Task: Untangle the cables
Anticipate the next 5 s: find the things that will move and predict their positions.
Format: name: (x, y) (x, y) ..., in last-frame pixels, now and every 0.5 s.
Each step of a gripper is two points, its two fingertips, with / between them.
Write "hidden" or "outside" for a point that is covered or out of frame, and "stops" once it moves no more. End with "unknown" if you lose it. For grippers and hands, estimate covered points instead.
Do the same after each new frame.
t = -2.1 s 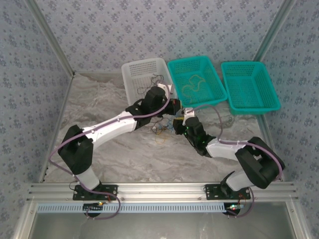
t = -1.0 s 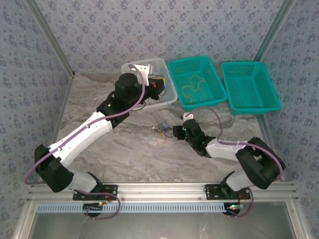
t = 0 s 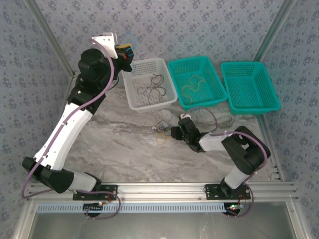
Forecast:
thin blue cable: (132, 50) (148, 80) (158, 89) (158, 87) (172, 89) (206, 92) (231, 82) (242, 81) (239, 87) (239, 91) (239, 91)
robot's left gripper: (130, 46)/(130, 46) (148, 71)/(148, 71) (157, 80)/(157, 80) (160, 83)/(160, 83) (152, 85)/(162, 81) (130, 98)/(141, 88) (128, 99)/(139, 89) (128, 99)/(139, 89) (129, 100)/(139, 90) (133, 103)/(144, 93) (141, 101)/(153, 93)
robot's right gripper: (174, 129)/(181, 129) (167, 112)/(181, 108) (161, 106)/(172, 97) (161, 103)/(163, 101) (174, 98)/(174, 98) (203, 88)/(204, 88) (233, 73)/(233, 73) (253, 63)/(253, 63) (242, 76)/(262, 79) (219, 87)/(238, 90) (210, 104)/(226, 111)

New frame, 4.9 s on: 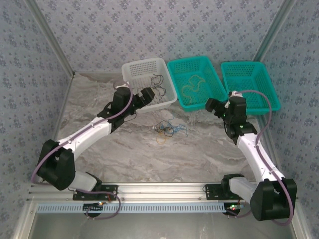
thin blue cable: (176, 130) (176, 130) (176, 130) (176, 130) (176, 130) (176, 130) (176, 130) (177, 129) (180, 127) (183, 125) (185, 123)
robot's left gripper: (139, 100)/(151, 92) (148, 103)/(164, 99) (150, 110)/(166, 107) (158, 116)/(174, 113) (158, 121)/(174, 116) (159, 119)/(175, 115) (160, 119)/(175, 115) (163, 116)/(178, 115) (163, 115)/(178, 117) (171, 111)/(184, 118) (176, 112)/(186, 122)
robot's right gripper: (211, 101)/(227, 108) (206, 105)/(221, 111) (194, 113)/(209, 115) (189, 125)/(202, 125) (185, 134)/(191, 133) (184, 133)/(190, 132) (185, 133)/(188, 133) (188, 132)/(188, 132) (190, 127)/(190, 127) (191, 121)/(191, 121) (193, 115)/(194, 115)

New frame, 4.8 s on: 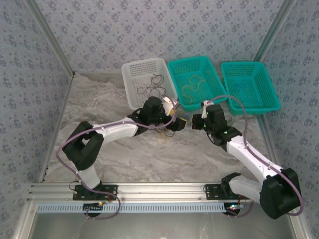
thin black cable: (165, 128) (166, 128) (166, 128) (166, 127) (167, 126) (170, 126) (172, 126) hidden hidden hidden hidden
thin yellow cable: (161, 137) (162, 137) (163, 137) (163, 136) (165, 135) (170, 133) (175, 132) stops
thin blue cable: (170, 125) (172, 125) (172, 124) (172, 124) (173, 125) (176, 127) (179, 127) (180, 125) hidden hidden hidden
robot's left gripper: (175, 112)/(186, 121) (178, 111)/(187, 121) (185, 108)/(190, 116) (186, 106)/(190, 113) (185, 108)/(188, 112) (181, 116)/(184, 119) (178, 122)/(182, 124) (177, 126)/(182, 128) (177, 125)/(184, 129) (176, 116)/(188, 123) (186, 108)/(190, 110)
robot's right gripper: (194, 117)/(194, 117) (192, 114)/(192, 114) (191, 111)/(191, 111) (191, 110)/(191, 110) (193, 108)/(193, 108) (201, 101)/(201, 100) (209, 89)/(209, 89) (219, 76)/(219, 76) (224, 68)/(225, 68) (211, 73)/(212, 73) (212, 79)/(212, 79)

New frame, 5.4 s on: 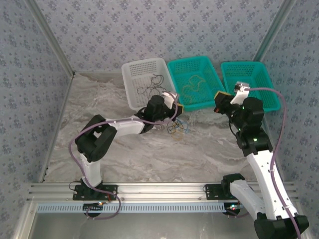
thin blue cable: (183, 125) (181, 121) (179, 117) (177, 114) (179, 114) (181, 114) (193, 114) (187, 114) (185, 114) (185, 115) (193, 107)
thin black cable: (174, 126) (173, 126) (172, 125) (171, 124) (173, 124) (175, 123) (192, 118) (186, 118) (183, 121) (181, 125) (176, 133)
thin yellow cable: (177, 132) (175, 130) (174, 128) (173, 126) (176, 125) (178, 123) (193, 118) (187, 119) (185, 121) (183, 123) (179, 131)
thin blue cable: (178, 125) (176, 123) (173, 121) (172, 120) (175, 119) (177, 118) (192, 116) (186, 116) (183, 117) (183, 119) (178, 128)
robot's left gripper: (183, 107)/(183, 107) (177, 102)/(177, 102) (178, 105)/(178, 105) (180, 101)/(180, 101) (181, 100)/(181, 100) (179, 102)/(180, 103) (171, 108)/(181, 118) (182, 109)/(188, 116) (179, 104)/(188, 114) (183, 103)/(186, 106) (182, 115)/(183, 116)
robot's right gripper: (218, 92)/(218, 93) (206, 110)/(219, 115) (181, 108)/(193, 106) (172, 117)/(182, 111) (170, 111)/(179, 106) (181, 105)/(181, 105) (190, 101)/(191, 101) (183, 100)/(183, 100) (182, 101)/(182, 101) (179, 102)/(180, 102) (190, 93)/(191, 93)

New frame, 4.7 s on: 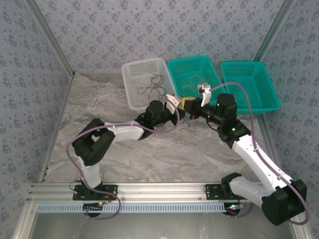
thin blue cable: (185, 114) (198, 102) (215, 91) (231, 93) (241, 91) (244, 93) (244, 95) stops
thin black cable: (181, 123) (173, 139) stops
thin yellow cable: (183, 122) (175, 137) stops
thin blue cable: (183, 119) (174, 134) stops
robot's left gripper: (186, 107)/(187, 108) (179, 119)/(181, 120) (172, 122)/(177, 124) (159, 115)/(170, 119) (146, 113)/(160, 116) (143, 113)/(158, 115) (146, 111)/(161, 110) (148, 114)/(162, 111) (150, 122)/(164, 116) (152, 127)/(166, 121) (152, 129)/(167, 124)
robot's right gripper: (182, 100)/(183, 100) (196, 88)/(196, 88) (214, 79)/(214, 79) (234, 88)/(235, 89) (249, 82)/(249, 82) (243, 84)/(260, 87) (236, 91)/(253, 99) (217, 106)/(232, 114) (191, 120)/(203, 125) (182, 131)/(189, 131) (178, 133)/(184, 133)

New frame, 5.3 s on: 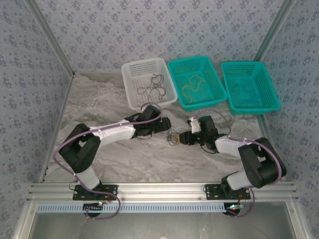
thin yellow cable: (176, 138) (177, 138) (178, 138) (179, 138) (180, 138) (180, 135) (177, 129) (175, 125) (176, 122) stops
thin blue cable: (173, 132) (174, 132) (175, 132) (176, 132) (177, 132) (177, 129) (175, 126) (174, 124) stops
robot's left gripper: (152, 130)/(167, 125) (160, 127)/(176, 129) (170, 127)/(179, 141) (177, 126)/(182, 139) (178, 125)/(183, 139) (180, 124)/(184, 137) (174, 119)/(179, 133) (176, 120)/(178, 126) (175, 126)/(175, 128) (174, 127)/(175, 128) (171, 126)/(173, 127)
robot's right gripper: (179, 137)/(183, 137) (182, 136)/(183, 136) (183, 136)/(183, 136) (184, 137)/(187, 137) (186, 137)/(186, 137) (183, 130)/(184, 130) (180, 125)/(180, 125) (178, 122)/(178, 122) (180, 118)/(180, 118) (180, 116)/(181, 116) (181, 113)/(182, 113)

